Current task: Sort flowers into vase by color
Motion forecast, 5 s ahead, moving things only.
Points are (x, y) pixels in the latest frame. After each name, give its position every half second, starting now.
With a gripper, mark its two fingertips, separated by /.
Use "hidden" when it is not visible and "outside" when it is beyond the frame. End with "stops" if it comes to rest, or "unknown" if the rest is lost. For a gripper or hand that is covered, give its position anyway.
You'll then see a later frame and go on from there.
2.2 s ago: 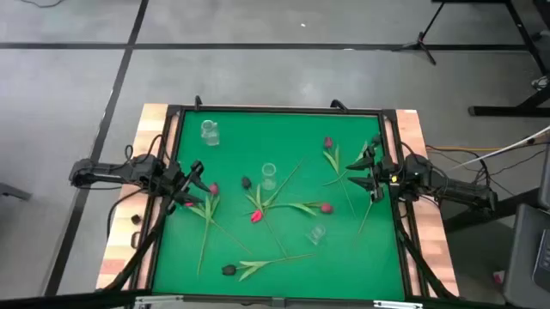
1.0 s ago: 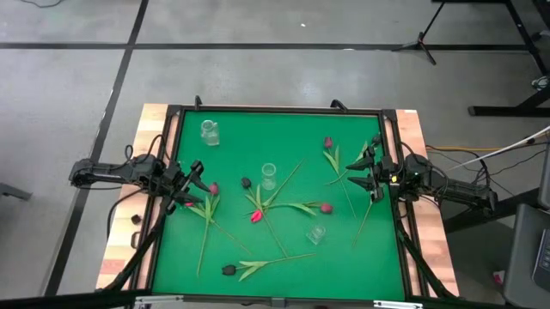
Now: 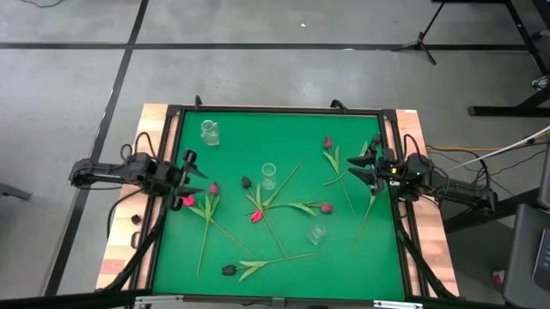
purple tulip: (337, 170) (337, 170) (337, 170) (337, 170) (337, 170) (337, 170) (337, 169) (336, 165) (326, 151) (310, 131) (300, 121)
robot's left gripper: (206, 180)/(202, 192) (194, 183)/(187, 194) (193, 156)/(188, 166) (208, 143)/(208, 150) (221, 147)/(223, 155) (223, 147)/(225, 156) (223, 147)/(225, 156) (223, 147)/(225, 156) (222, 146)/(225, 154) stops
robot's right gripper: (349, 169)/(348, 161) (347, 164)/(348, 156) (353, 147)/(357, 141) (351, 149)/(357, 143) (337, 159)/(349, 149) (331, 162)/(342, 152) (330, 159)/(341, 151) (335, 157)/(335, 156) (318, 140)/(318, 140) (301, 119)/(301, 119) (292, 110)/(292, 110)

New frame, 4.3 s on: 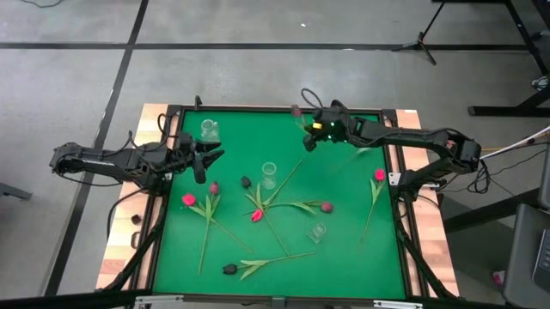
purple tulip: (314, 135) (304, 125) (294, 114) (277, 106) (252, 98) (227, 89) (217, 88) (219, 84) (216, 90) (212, 95) (211, 99)
robot's left gripper: (221, 144)/(224, 151) (221, 143)/(224, 150) (221, 143)/(224, 149) (213, 134)/(216, 140) (205, 129)/(208, 136) (202, 127)/(205, 134) (193, 124)/(196, 131) stops
robot's right gripper: (305, 126)/(305, 126) (297, 112)/(297, 112) (288, 106)/(288, 106) (270, 101)/(270, 101) (248, 91)/(248, 91) (227, 83)/(227, 83) (219, 81)/(219, 80) (222, 78)/(222, 78) (217, 83)/(217, 83) (215, 86)/(215, 86) (208, 97)/(209, 96)

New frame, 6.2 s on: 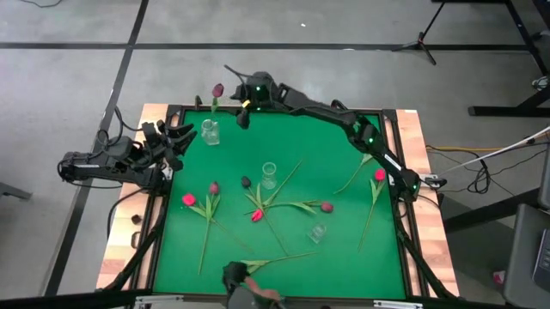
purple tulip: (208, 219) (208, 219) (208, 219) (208, 219) (208, 219) (208, 219) (209, 219) (209, 219) (212, 214) (213, 196) (206, 166)
robot's left gripper: (194, 125)/(197, 132) (207, 143)/(211, 149) (226, 169)/(230, 175) (218, 189)/(226, 194) (208, 203)/(217, 207) (208, 206)/(217, 209) (208, 206)/(217, 209) (211, 206)/(216, 207) (215, 205)/(216, 205) (227, 182)/(227, 182) (216, 144)/(217, 145)
robot's right gripper: (229, 110)/(233, 98) (267, 100)/(269, 85) (298, 73)/(304, 56) (314, 66)/(321, 47) (314, 68)/(321, 50) (313, 71)/(319, 53) (313, 71)/(320, 53) (313, 72)/(320, 54) (312, 74)/(318, 56) (312, 72)/(318, 54) (319, 69)/(326, 50)

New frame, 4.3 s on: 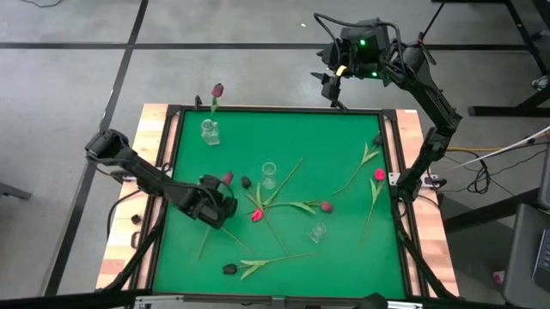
purple tulip: (216, 209) (209, 178) (202, 147) (202, 122) (194, 111) (184, 101) (184, 96) (191, 99) (195, 100) (200, 102) (198, 106)
robot's left gripper: (222, 196)/(223, 197) (220, 154)/(221, 155) (212, 132)/(212, 132) (201, 117)/(201, 117) (205, 103)/(206, 103) (185, 95)/(186, 96) (182, 89)/(182, 89) (188, 91)/(188, 91) (194, 93)/(194, 94) (202, 96)/(202, 96) (199, 105)/(199, 105)

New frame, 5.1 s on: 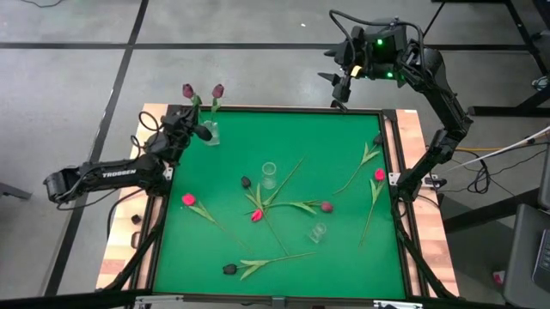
purple tulip: (214, 108) (209, 111) (209, 115) (213, 119) stops
robot's left gripper: (199, 106)/(199, 106) (194, 105)/(198, 106) (194, 107)/(202, 109) (202, 113)/(209, 116) (206, 131)/(212, 135) (217, 151)/(220, 156) (217, 155)/(221, 161) (216, 154)/(220, 159) (217, 155)/(220, 160) (216, 155)/(220, 160) (219, 159)/(222, 164)
robot's right gripper: (318, 74)/(325, 55) (318, 75)/(324, 56) (318, 75)/(324, 56) (319, 77)/(324, 58) (320, 83)/(325, 65) (326, 121)/(328, 106) (337, 138)/(348, 130) (344, 139)/(357, 136) (312, 173)/(319, 161) (296, 198)/(299, 184) (292, 201)/(293, 187)

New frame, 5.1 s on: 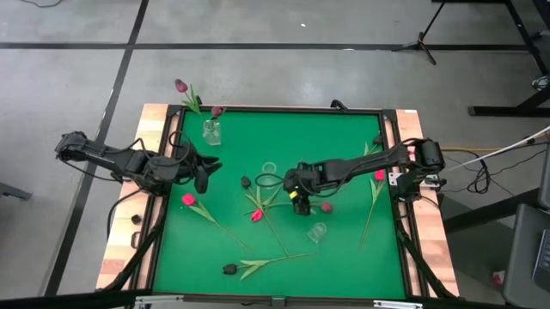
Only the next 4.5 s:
purple tulip: (298, 207) (298, 206) (298, 204) (298, 199) (300, 191) (305, 173) (312, 157) (312, 141) (313, 125) (299, 135)
black tulip: (260, 210) (260, 210) (261, 210) (263, 208) (267, 202) (271, 185) (274, 174) (276, 171) (279, 167) (283, 170)
robot's right gripper: (292, 201)/(294, 187) (292, 205)/(293, 191) (293, 205)/(294, 193) (295, 199)/(295, 198) (298, 190)/(298, 189) (305, 174)/(305, 173) (313, 159)/(313, 158) (307, 145)/(307, 143) (307, 125)/(307, 124) (293, 140)/(292, 139)

